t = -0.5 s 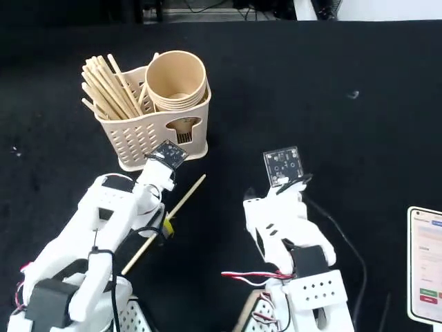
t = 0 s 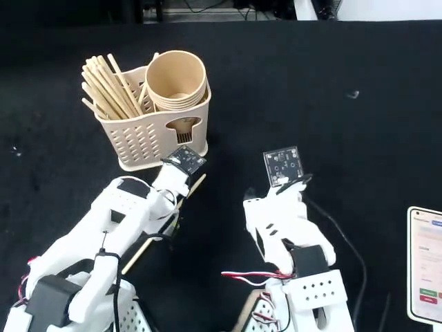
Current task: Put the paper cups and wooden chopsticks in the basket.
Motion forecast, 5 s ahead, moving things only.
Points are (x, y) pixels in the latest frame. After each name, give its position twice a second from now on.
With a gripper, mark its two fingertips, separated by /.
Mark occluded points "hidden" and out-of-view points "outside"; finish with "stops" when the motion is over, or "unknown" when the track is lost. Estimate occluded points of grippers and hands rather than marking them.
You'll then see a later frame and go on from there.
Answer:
wooden chopstick: (164, 224) (159, 223) (154, 222) (129, 177) (84, 70) (100, 60) (116, 93) (119, 95) stops
left gripper: (176, 226)/(162, 217) (168, 227)/(157, 219) (161, 227)/(151, 220) (130, 183)/(123, 178) (91, 69)/(81, 71) (98, 41)/(86, 46) (109, 77)/(90, 81) (92, 162)/(81, 163) (95, 192)/(85, 194) (98, 212)/(89, 213) (99, 217)/(90, 218)
right gripper: (260, 199)/(250, 190) (260, 199)/(250, 190) (260, 199)/(250, 190) (260, 199)/(250, 189) (260, 196)/(251, 188) (260, 195)/(251, 186) (261, 195)/(252, 186) (262, 193)/(253, 184) (265, 192)/(256, 184) (262, 205)/(252, 199) (265, 218)/(256, 215)

